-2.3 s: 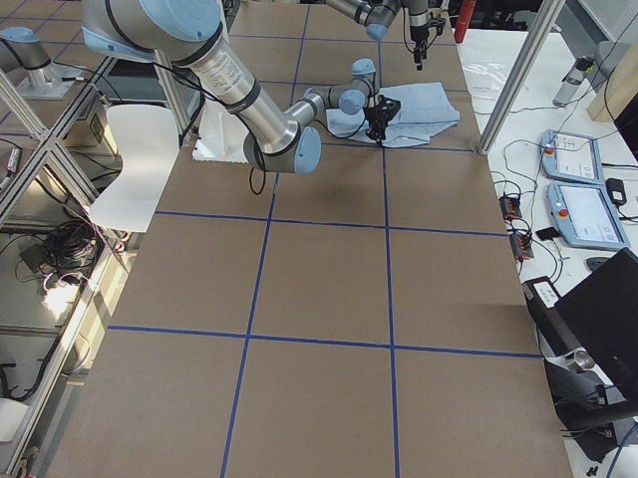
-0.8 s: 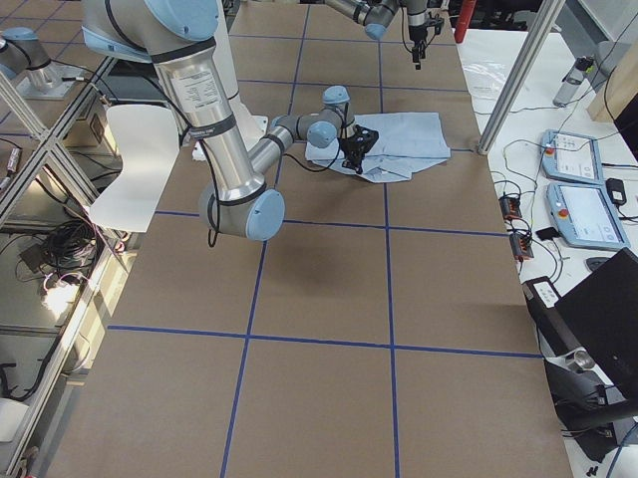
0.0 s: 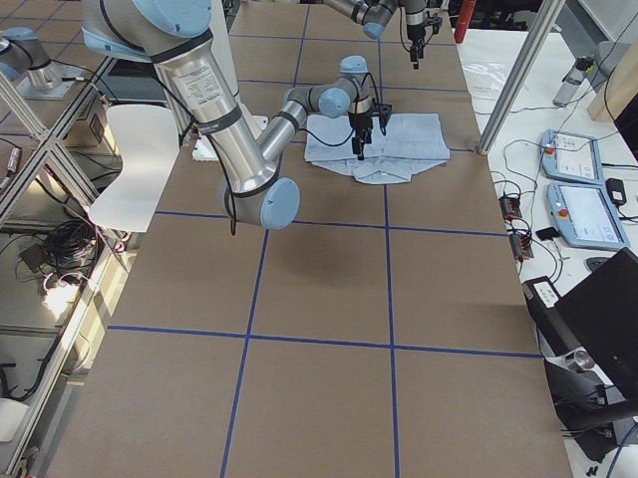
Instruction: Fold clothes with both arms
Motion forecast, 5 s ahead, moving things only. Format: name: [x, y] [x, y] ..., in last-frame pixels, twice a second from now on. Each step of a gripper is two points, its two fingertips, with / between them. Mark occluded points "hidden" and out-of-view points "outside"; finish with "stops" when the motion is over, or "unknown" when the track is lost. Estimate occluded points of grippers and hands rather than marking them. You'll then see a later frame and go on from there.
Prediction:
robot's left gripper: [420, 60]/[415, 70] [416, 60]/[411, 70] [415, 60]/[410, 70] [414, 60]/[409, 70] [414, 60]/[409, 69] [414, 60]/[409, 69] [414, 60]/[409, 69] [414, 60]/[409, 69] [414, 60]/[409, 69] [410, 60]/[405, 69] [381, 70]/[377, 76]
robot's right gripper: [368, 145]/[361, 160] [375, 133]/[371, 145] [371, 131]/[370, 141] [370, 136]/[370, 145] [369, 139]/[371, 147] [369, 141]/[371, 149] [373, 146]/[377, 152] [379, 158]/[386, 163] [376, 191]/[385, 198] [374, 175]/[380, 188] [358, 161]/[358, 177]

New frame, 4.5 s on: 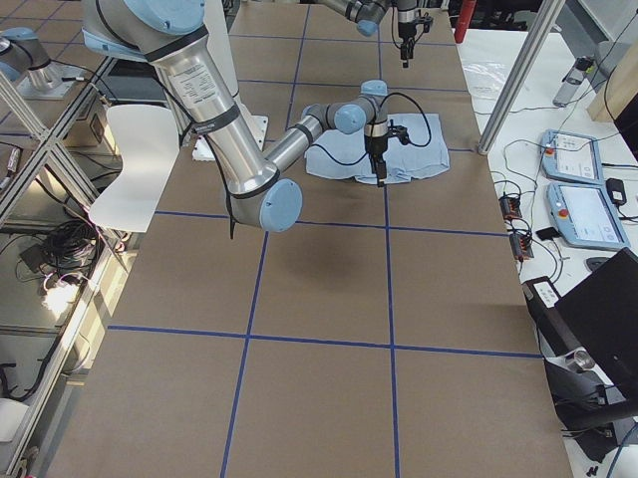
robot's left gripper: [410, 60]/[405, 69] [380, 70]/[376, 76] [351, 94]/[350, 100] [332, 106]/[332, 114] [319, 110]/[319, 119] [316, 113]/[316, 122] [316, 118]/[316, 123] stops
robot's right gripper: [374, 175]/[380, 187] [357, 161]/[358, 177] [345, 163]/[341, 183] [340, 165]/[335, 185] [339, 165]/[335, 184] [339, 164]/[335, 184] [339, 164]/[335, 184] [337, 165]/[333, 185] [331, 154]/[321, 172] [319, 148]/[304, 161] [318, 151]/[302, 161]

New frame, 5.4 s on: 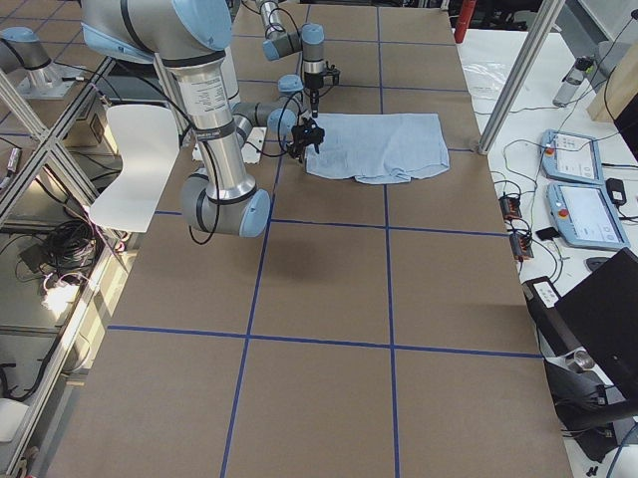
light blue shirt: [377, 147] [377, 147] [376, 147] [374, 145] [363, 143] [338, 140] [334, 141] [342, 145] [349, 147] [354, 147] [359, 146]
robot's left gripper: [315, 118]/[315, 118] [315, 117]/[315, 117] [315, 117]/[315, 117] [314, 115]/[314, 115] [304, 105]/[304, 105] [290, 83]/[290, 83] [304, 85]/[304, 85] [338, 95]/[338, 95] [359, 107]/[359, 107] [370, 114]/[370, 114] [375, 113]/[375, 113]
robot's right gripper: [317, 153]/[302, 162] [317, 154]/[303, 162] [317, 152]/[309, 157] [316, 151]/[316, 151] [303, 138]/[303, 138] [282, 115]/[282, 116] [297, 113]/[296, 113] [330, 125]/[329, 126] [355, 138]/[355, 138] [368, 148]/[368, 148] [376, 145]/[375, 145]

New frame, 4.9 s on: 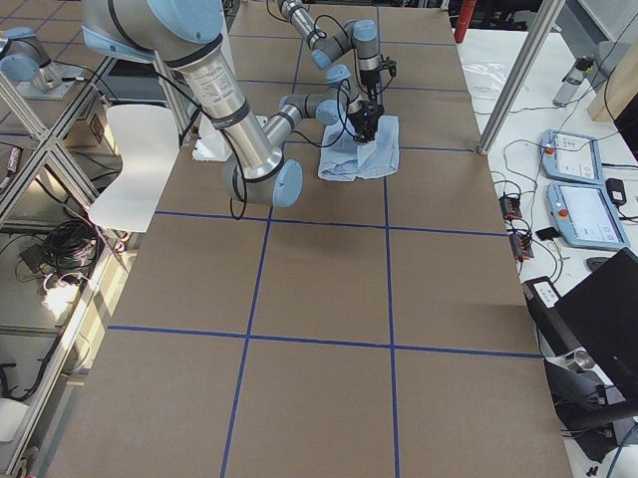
robot's left gripper: [374, 113]/[374, 113] [380, 111]/[380, 112] [382, 103]/[382, 112] [371, 113]/[370, 123] [378, 114]/[376, 126] [400, 104]/[400, 116] [407, 92]/[405, 105] [413, 61]/[406, 72] [413, 24]/[404, 34] [397, 7]/[389, 16] outside/[378, 8]
robot's right gripper: [375, 145]/[374, 146] [381, 143]/[378, 147] [391, 136]/[379, 152] [394, 138]/[383, 155] [394, 138]/[383, 155] [394, 138]/[383, 155] [392, 145]/[384, 161] [399, 163]/[398, 180] [394, 206]/[402, 229] [355, 272]/[362, 304] [327, 302]/[329, 336]

